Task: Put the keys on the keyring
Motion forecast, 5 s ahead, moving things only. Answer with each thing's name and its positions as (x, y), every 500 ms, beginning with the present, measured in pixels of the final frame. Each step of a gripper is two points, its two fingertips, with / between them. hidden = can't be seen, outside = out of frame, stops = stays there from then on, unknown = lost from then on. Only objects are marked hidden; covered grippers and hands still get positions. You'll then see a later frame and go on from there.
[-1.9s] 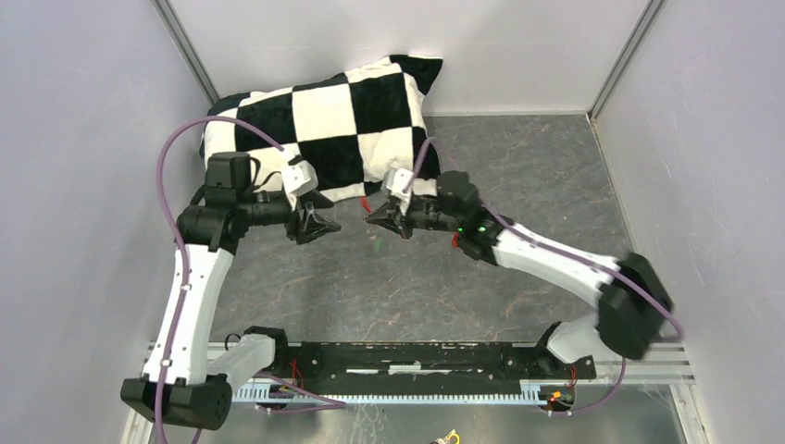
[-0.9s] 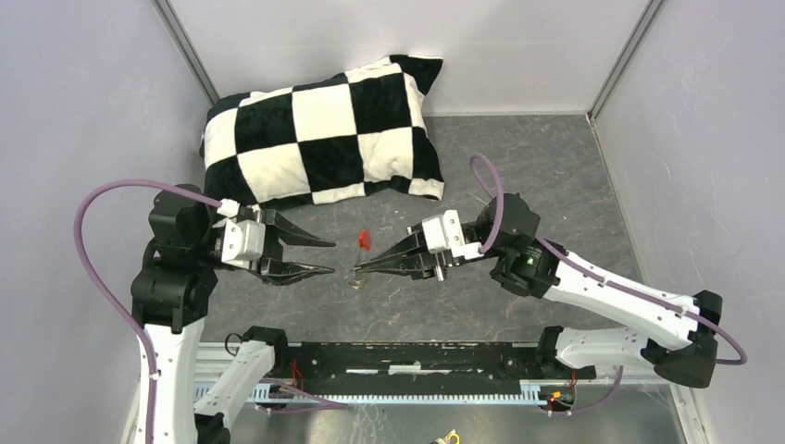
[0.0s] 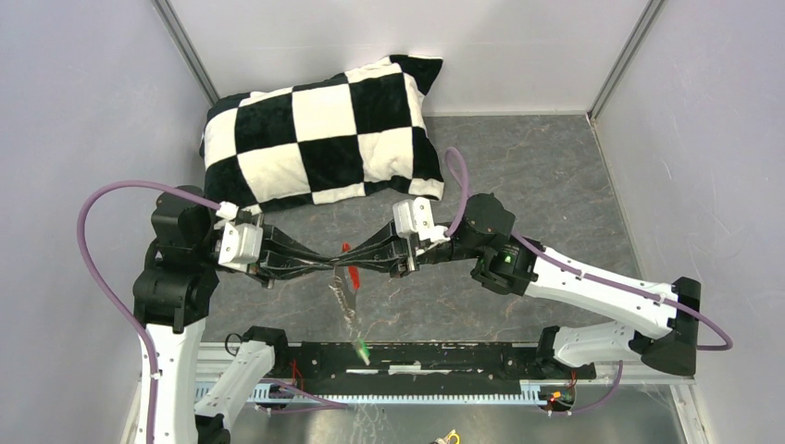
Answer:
metal keyring holder with red handle: (348, 292) (345, 270) (340, 284) (341, 284) (342, 262) (340, 261) (341, 281) (342, 286) (339, 270) (337, 280) (344, 281)
key with green tag: (362, 351) (344, 311) (355, 318) (352, 326) (343, 300) (346, 286) (348, 309) (331, 324) (349, 299) (339, 304) (342, 316)
robot's right gripper: (334, 260)/(334, 260) (333, 264)/(332, 256) (366, 267)/(365, 243) (372, 259)/(372, 240) (350, 253)/(350, 237) (338, 252)/(337, 237) (337, 261)/(335, 250) (336, 261)/(335, 246) (336, 258)/(336, 239) (330, 265)/(329, 253) (329, 258)/(329, 258)

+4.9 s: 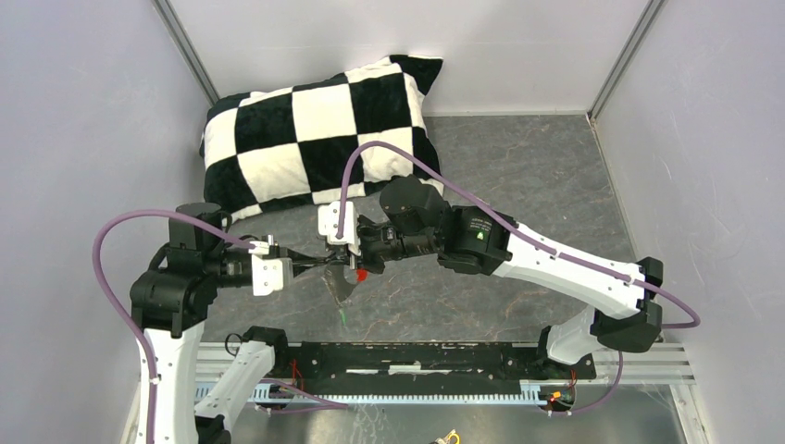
metal keyring holder with red handle: (343, 281) (351, 285) (339, 293) (343, 298) (346, 298) (352, 302) (351, 295) (350, 296) (356, 309) (378, 327) (386, 332)
key with green tag: (342, 316) (343, 314) (328, 314) (343, 332) (348, 335) (363, 344) (360, 328) (355, 332) (341, 343) stops
robot's left gripper: (327, 261)/(327, 261) (328, 259)/(328, 271) (331, 262)/(331, 271) (333, 267)/(332, 280) (334, 268)/(334, 271) (333, 263)/(334, 277) (333, 270)/(333, 270) (332, 273)/(332, 273) (333, 275)/(333, 275) (335, 275)/(335, 275) (337, 268)/(337, 268)
robot's right gripper: (329, 257)/(329, 257) (344, 266)/(344, 266) (333, 274)/(333, 274) (331, 271)/(331, 271) (330, 270)/(330, 270) (328, 269)/(328, 269) (325, 266)/(325, 266) (321, 272)/(321, 272) (335, 279)/(333, 266) (367, 276)/(369, 261) (437, 328)/(442, 314)

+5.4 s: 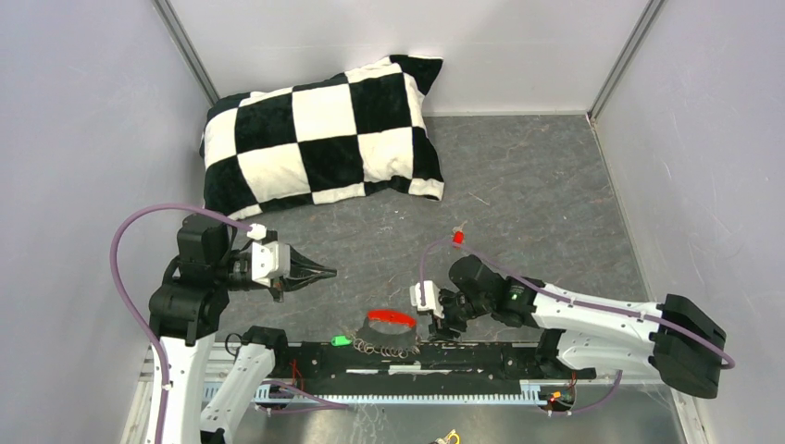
metal keyring holder with red handle: (386, 332) (386, 332) (386, 332) (385, 331) (383, 329) (396, 294) (342, 304) (355, 283) (352, 287) (345, 295) (329, 307)
key with green tag: (342, 341) (342, 341) (342, 341) (342, 341) (341, 341) (405, 326) (332, 337) (370, 299) (363, 307) (365, 328) (322, 353)
robot's left gripper: (336, 272)/(336, 272) (336, 272)/(336, 272) (336, 271)/(336, 271) (336, 271)/(336, 271) (335, 271)/(335, 271) (336, 273)/(336, 274) (338, 273)/(338, 294) (337, 278)/(337, 298) (336, 284)/(336, 293) stops
robot's right gripper: (428, 339)/(425, 316) (425, 342)/(418, 324) (421, 341)/(415, 328) (421, 339)/(419, 335) (420, 336)/(420, 336) (385, 276)/(385, 276) (366, 282)/(366, 282) (347, 286)/(347, 286) (336, 287)/(336, 287) (335, 285)/(335, 285) (335, 288)/(334, 279)

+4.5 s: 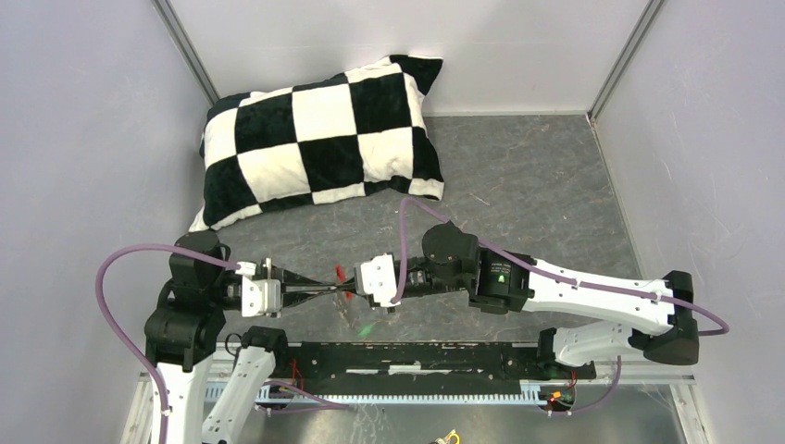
metal keyring holder with red handle: (345, 296) (328, 308) (344, 303) (334, 302) (339, 294) (347, 281) (342, 293) (340, 297) (343, 274) (340, 300) (342, 287)
key with green tag: (365, 330) (318, 355) (362, 328) (329, 351) (348, 332) (356, 313) (347, 335) (357, 342) (381, 310) (341, 356) (328, 317)
robot's left gripper: (336, 286)/(336, 288) (335, 290)/(335, 290) (333, 293)/(333, 293) (332, 291)/(332, 291) (332, 280)/(332, 280) (333, 277)/(333, 277) (333, 281)/(333, 281) (333, 282)/(333, 282) (336, 259)/(337, 277) (334, 261)/(336, 273) (335, 269)/(336, 278)
robot's right gripper: (335, 285)/(335, 285) (337, 289)/(335, 275) (376, 277)/(378, 254) (367, 281)/(368, 262) (351, 291)/(350, 273) (341, 287)/(341, 273) (336, 287)/(336, 276) (335, 282)/(335, 282) (332, 273)/(332, 273) (344, 273)/(344, 273) (344, 272)/(344, 272)

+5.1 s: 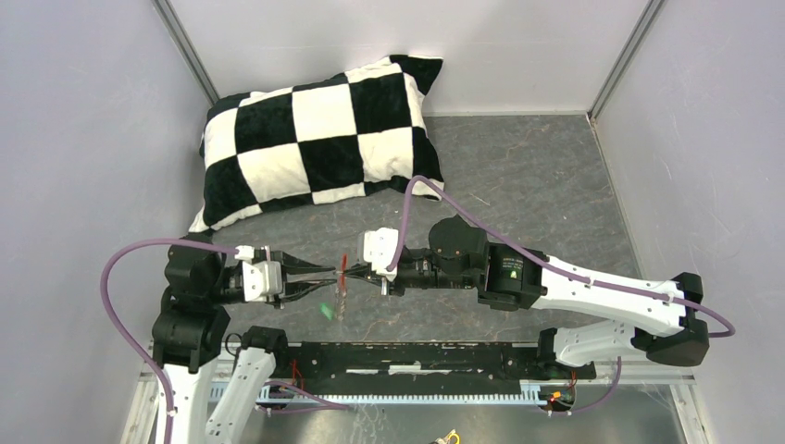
key with green tag: (326, 312) (356, 294) (370, 337) (347, 295) (355, 314) (354, 322) (360, 324) (361, 331) (355, 307) stops
key with red tag: hidden hidden hidden hidden (457, 237) (457, 237) (457, 237) (457, 237) (456, 238) (450, 246) (438, 257)
robot's right gripper: (344, 272)/(344, 272) (341, 274)/(341, 274) (343, 275)/(345, 255) (423, 233)/(442, 208) (466, 237)/(480, 221) (458, 219)/(464, 206) (457, 225)/(461, 216) (456, 231)/(459, 224) (456, 229)/(456, 229) (449, 239)/(449, 239) (443, 255)/(445, 250)

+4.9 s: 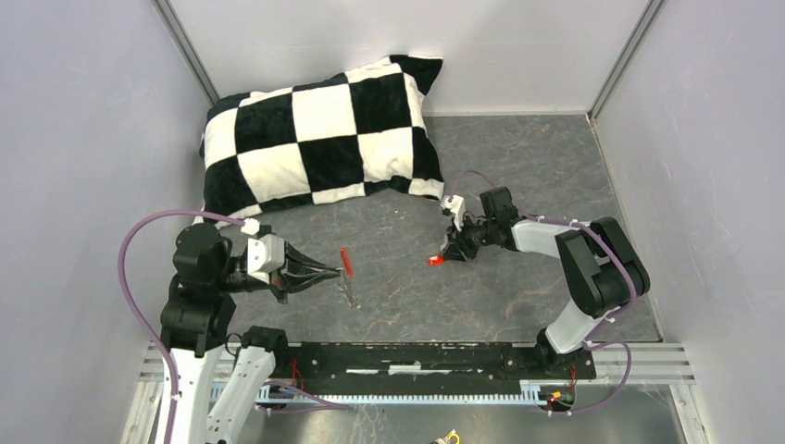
metal keyring holder with red handle: (346, 276) (345, 294) (348, 279) (348, 273) (349, 275) (348, 284) (345, 288) (344, 287) (346, 290) (345, 277) (346, 288)
key with green tag: (357, 305) (351, 343) (353, 316) (359, 301) (358, 304) (354, 324) (349, 329) (351, 327) (355, 338) (356, 310) (359, 334)
robot's right gripper: (442, 256)/(444, 252) (442, 250)/(446, 241) (445, 226)/(464, 205) (444, 245)/(460, 229) (443, 255)/(452, 242) (442, 254)/(446, 246) (437, 249)/(440, 243) (435, 252)/(439, 245) (437, 244)/(437, 244) (431, 242)/(431, 242) (425, 254)/(425, 254)

